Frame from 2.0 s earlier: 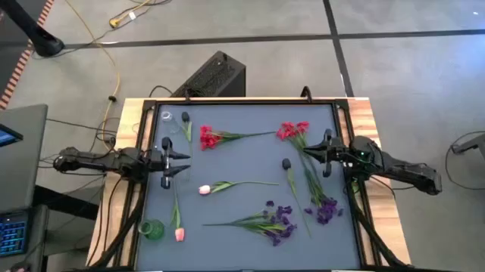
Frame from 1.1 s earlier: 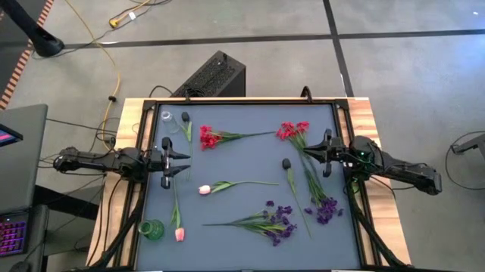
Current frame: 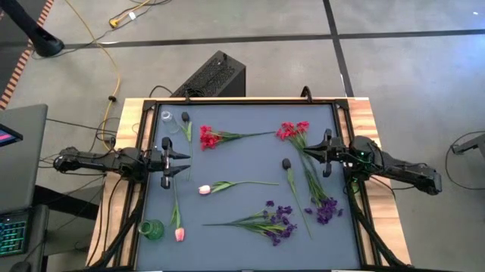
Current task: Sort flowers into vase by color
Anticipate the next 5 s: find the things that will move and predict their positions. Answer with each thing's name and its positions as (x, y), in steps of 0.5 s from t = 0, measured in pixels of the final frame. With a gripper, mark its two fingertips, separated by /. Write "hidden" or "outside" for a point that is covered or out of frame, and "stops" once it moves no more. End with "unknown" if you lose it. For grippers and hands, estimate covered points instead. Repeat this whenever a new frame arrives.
red flower bunch: (226, 137) (226, 137) (226, 137) (226, 137) (226, 137) (226, 137) (226, 137) (227, 140) (228, 143) (229, 147) (229, 147)
robot's left gripper: (190, 159)/(190, 166) (188, 149)/(189, 155) (194, 147)/(195, 153) (216, 148)/(218, 155) (222, 149)/(224, 156) (222, 149)/(224, 156) (222, 149)/(224, 156) (222, 150)/(224, 158) (218, 156)/(219, 164) (203, 153)/(203, 162) (202, 154)/(203, 162)
robot's right gripper: (303, 151)/(303, 149) (303, 149)/(304, 147) (306, 139)/(306, 136) (285, 131)/(285, 129) (261, 134)/(262, 126) (250, 138)/(251, 129) (255, 139)/(256, 132) (260, 138)/(260, 137) (256, 133)/(256, 133) (255, 140)/(255, 138) (248, 147)/(249, 138)

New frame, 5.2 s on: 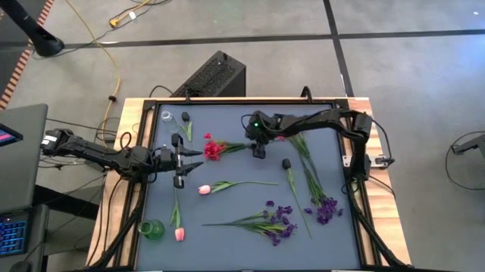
red flower bunch: (229, 147) (229, 148) (225, 139) (213, 121) (207, 128) (205, 133) (203, 134) (201, 132) (190, 120) (169, 102) (154, 89)
robot's left gripper: (203, 154)/(203, 162) (203, 154)/(203, 162) (203, 155)/(204, 163) (205, 153)/(206, 161) (218, 138)/(220, 148) (222, 137)/(223, 153) (223, 137)/(224, 149) (224, 141)/(224, 141) (202, 114)/(202, 114) (161, 94)/(162, 94) (160, 94)/(161, 94)
robot's right gripper: (249, 150)/(250, 140) (250, 153)/(250, 148) (247, 147)/(247, 147) (229, 129)/(229, 129) (227, 145)/(227, 144) (225, 150)/(225, 149) (223, 149)/(223, 148) (224, 153)/(222, 148) (236, 151)/(234, 140) (234, 154)/(232, 142) (234, 154)/(232, 142)

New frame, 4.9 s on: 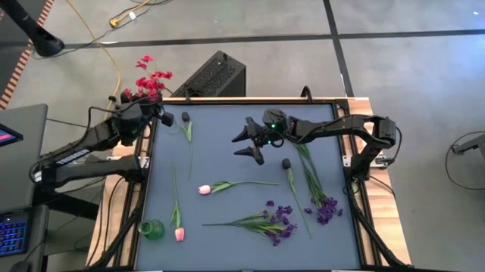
red flower bunch: (153, 88) (155, 89) (158, 91) (159, 91) (164, 95) stops
robot's left gripper: (161, 94)/(161, 94) (163, 97)/(163, 97) (167, 100)/(167, 100) (165, 99)/(166, 100) (161, 105)/(168, 109) (161, 116)/(168, 121) (170, 147)/(174, 153) (195, 153)/(195, 162) (212, 173)/(210, 184) (225, 175)/(222, 185) (225, 172)/(222, 181)
robot's right gripper: (234, 154)/(232, 142) (234, 154)/(232, 142) (234, 156)/(232, 145) (235, 157)/(233, 146) (235, 157)/(233, 146) (235, 157)/(233, 146) (243, 167)/(241, 158) (260, 191)/(259, 181) (268, 192)/(270, 181) (287, 174)/(292, 164) (305, 169)/(314, 161)

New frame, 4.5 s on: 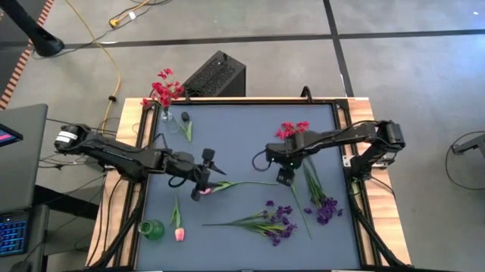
red flower bunch: (298, 144) (298, 144) (298, 144) (298, 144) (294, 131) (280, 105) (248, 131) (215, 154) (203, 158) stops
robot's left gripper: (225, 175)/(222, 185) (225, 172)/(222, 181) (228, 163)/(226, 172) (228, 169)/(227, 179) (229, 168)/(228, 178) (234, 166)/(233, 176) (226, 163)/(225, 174) (226, 171)/(223, 182) (226, 167)/(224, 178) (226, 170)/(225, 176) (226, 173)/(226, 173)
robot's right gripper: (287, 174)/(292, 164) (305, 169)/(314, 161) (311, 167)/(320, 159) (315, 170)/(323, 163) (312, 161)/(312, 161) (289, 131)/(289, 131) (253, 161)/(253, 160) (225, 178)/(225, 177) (224, 176)/(224, 175) (224, 174)/(224, 174) (224, 177)/(225, 171)

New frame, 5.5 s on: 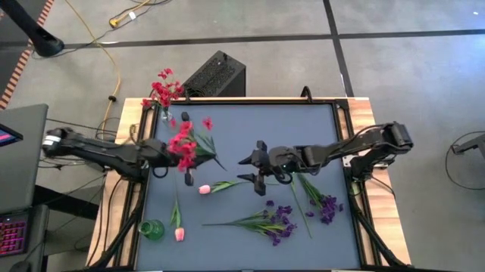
red flower bunch: (193, 145) (169, 128) (143, 118) (122, 106) (118, 98) (121, 97) (126, 101) (134, 102) (144, 101) (154, 99) (163, 93)
robot's left gripper: (215, 155)/(215, 155) (185, 129)/(185, 129) (173, 126)/(173, 126) (158, 115)/(158, 115) (151, 105)/(151, 105) (153, 108)/(153, 108) (154, 109)/(154, 109) (154, 108)/(154, 108) (158, 105)/(158, 105) (164, 103)/(164, 103) (165, 104)/(165, 104)

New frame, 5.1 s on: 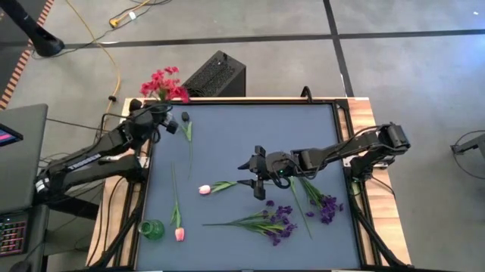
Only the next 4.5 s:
robot's left gripper: (165, 104)/(165, 104) (164, 106)/(164, 106) (169, 109)/(169, 109) (170, 111)/(170, 111) (167, 116)/(172, 119) (169, 119)/(175, 123) (174, 125)/(179, 129) (190, 146)/(192, 152) (201, 174)/(199, 181) (217, 203)/(213, 211)
robot's right gripper: (237, 181)/(238, 169) (238, 182)/(239, 169) (238, 182)/(239, 169) (238, 182)/(239, 169) (238, 182)/(239, 169) (238, 182)/(239, 169) (238, 182)/(239, 169) (238, 182)/(239, 169) (246, 196)/(247, 183) (270, 219)/(274, 208)

